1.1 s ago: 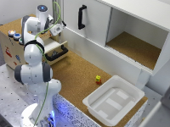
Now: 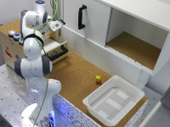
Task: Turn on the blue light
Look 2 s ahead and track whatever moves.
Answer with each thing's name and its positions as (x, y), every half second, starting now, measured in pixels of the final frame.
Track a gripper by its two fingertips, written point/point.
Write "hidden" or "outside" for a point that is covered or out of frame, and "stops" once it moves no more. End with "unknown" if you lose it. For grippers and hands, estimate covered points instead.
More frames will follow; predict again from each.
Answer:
gripper: (47, 33)/(39, 38) (39, 31)/(30, 33) (29, 26)/(20, 29) (24, 24)/(15, 27) (21, 25)/(14, 28)

